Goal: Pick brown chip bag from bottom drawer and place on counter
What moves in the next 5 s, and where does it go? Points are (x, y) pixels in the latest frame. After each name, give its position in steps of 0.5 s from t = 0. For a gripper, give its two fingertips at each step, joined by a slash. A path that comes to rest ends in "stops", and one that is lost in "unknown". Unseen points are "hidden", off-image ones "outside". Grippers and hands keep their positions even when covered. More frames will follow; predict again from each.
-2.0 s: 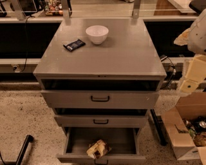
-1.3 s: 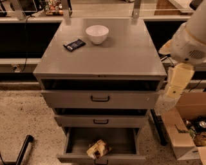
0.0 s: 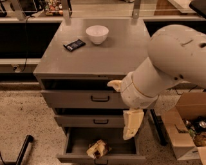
robot gripper: (108, 84)/(126, 139) (100, 94)/(122, 143) (92, 104)/(118, 147) (88, 114)/(116, 151) (91, 127)/(119, 156) (93, 135)/(121, 159) (92, 134)/(120, 157) (91, 134)/(117, 157) (91, 135)/(115, 157) (90, 137)/(113, 159) (89, 139)/(110, 161)

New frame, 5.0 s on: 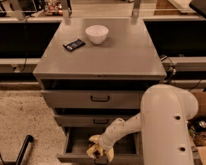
brown chip bag: (99, 149) (99, 149) (98, 150) (97, 149) (96, 144) (101, 136) (110, 128) (109, 124) (112, 125) (112, 121) (117, 107)
robot gripper: (89, 139)/(110, 161) (91, 145)/(106, 160) (93, 148)/(102, 157) (92, 145)/(98, 151) (95, 140)/(96, 144) (101, 132)/(101, 140) (108, 124)/(108, 132) (108, 118)/(109, 126) (110, 119)/(112, 126) (111, 115)/(113, 123) (118, 102)/(122, 112)

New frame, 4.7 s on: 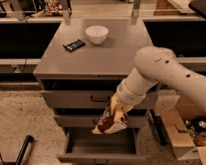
brown chip bag: (112, 118) (120, 102) (121, 79) (120, 53) (118, 35) (120, 28) (125, 32) (129, 36) (134, 42) (138, 45) (142, 47)
robot gripper: (112, 112)/(115, 121) (121, 97)/(126, 107) (123, 70)/(130, 80) (122, 38)/(129, 47) (122, 19)/(128, 27) (126, 13)/(131, 20) (130, 17)/(135, 24) (126, 14)/(140, 25) (114, 3)/(151, 28) (118, 10)/(157, 31) (121, 17)/(163, 33)

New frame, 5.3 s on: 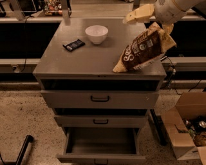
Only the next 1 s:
brown chip bag: (145, 49) (146, 50) (148, 53)
robot gripper: (124, 21)/(167, 35) (127, 16)/(173, 30) (136, 3)/(189, 17)

